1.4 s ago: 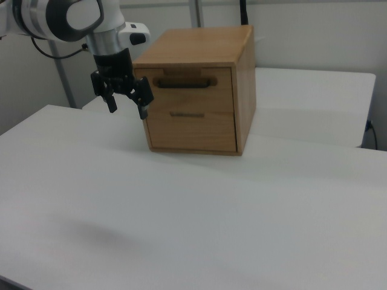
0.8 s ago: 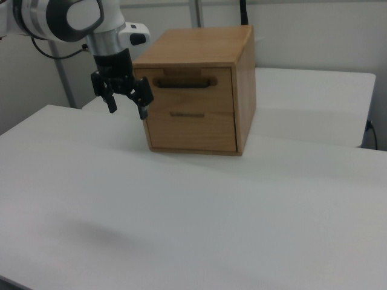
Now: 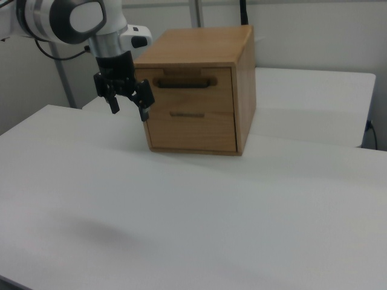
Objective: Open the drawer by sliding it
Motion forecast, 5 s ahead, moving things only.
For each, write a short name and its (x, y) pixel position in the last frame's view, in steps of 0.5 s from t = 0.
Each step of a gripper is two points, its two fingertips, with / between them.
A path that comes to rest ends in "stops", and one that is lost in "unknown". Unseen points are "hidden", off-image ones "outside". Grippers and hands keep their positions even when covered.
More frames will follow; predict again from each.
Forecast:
wooden drawer with black handle: (185, 90) (185, 90) (185, 90) (185, 90) (185, 90) (184, 91) (181, 96) (178, 101) (175, 106) (173, 111) (170, 116)
gripper: (146, 119)/(119, 113) (159, 108)/(147, 91) (176, 101)/(174, 79) (186, 91)/(186, 75) (187, 95)/(187, 84) (187, 91)/(187, 86) (184, 97)/(184, 93) (177, 106)/(177, 102) (172, 116)/(171, 112) (168, 124)/(167, 120) (168, 128)/(167, 125)

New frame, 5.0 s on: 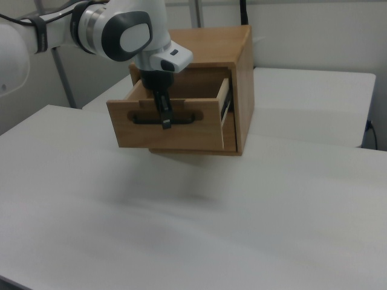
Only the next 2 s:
gripper: (168, 128)/(167, 124) (159, 123)/(149, 110) (150, 112)/(135, 94) (141, 111)/(122, 103) (146, 113)/(124, 108)

